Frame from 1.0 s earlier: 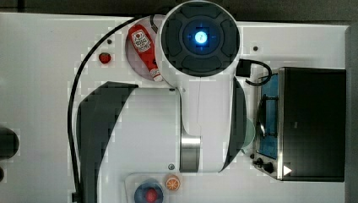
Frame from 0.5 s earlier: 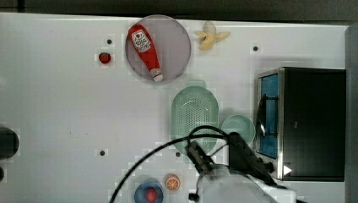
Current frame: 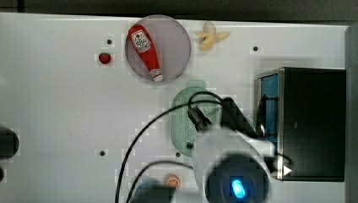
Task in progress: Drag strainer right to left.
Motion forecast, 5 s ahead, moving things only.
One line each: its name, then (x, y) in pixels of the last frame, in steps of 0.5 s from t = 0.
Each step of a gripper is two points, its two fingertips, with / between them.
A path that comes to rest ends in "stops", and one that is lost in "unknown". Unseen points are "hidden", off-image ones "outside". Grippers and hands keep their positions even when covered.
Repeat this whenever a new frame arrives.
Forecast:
green oval strainer: (195, 121) (195, 121) (195, 121) (190, 119) (184, 117) (168, 117) (152, 117) (137, 119) (124, 117) (105, 114) (94, 117)
gripper: (219, 147)/(199, 117) (192, 147)/(183, 122) (183, 125)/(179, 102) (179, 133)/(176, 111) (168, 129)/(167, 107) (158, 130)/(155, 108) (137, 130)/(136, 108) (121, 134)/(120, 112) (107, 128)/(107, 105) (91, 126)/(92, 103) (82, 128)/(82, 106)

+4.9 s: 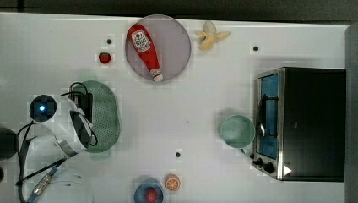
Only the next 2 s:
green oval strainer: (96, 117) (87, 117) (81, 117) stops
gripper: (83, 127)/(84, 105) (70, 128)/(72, 105) (67, 129)/(69, 106) (70, 135)/(70, 112) (86, 117)/(75, 89)

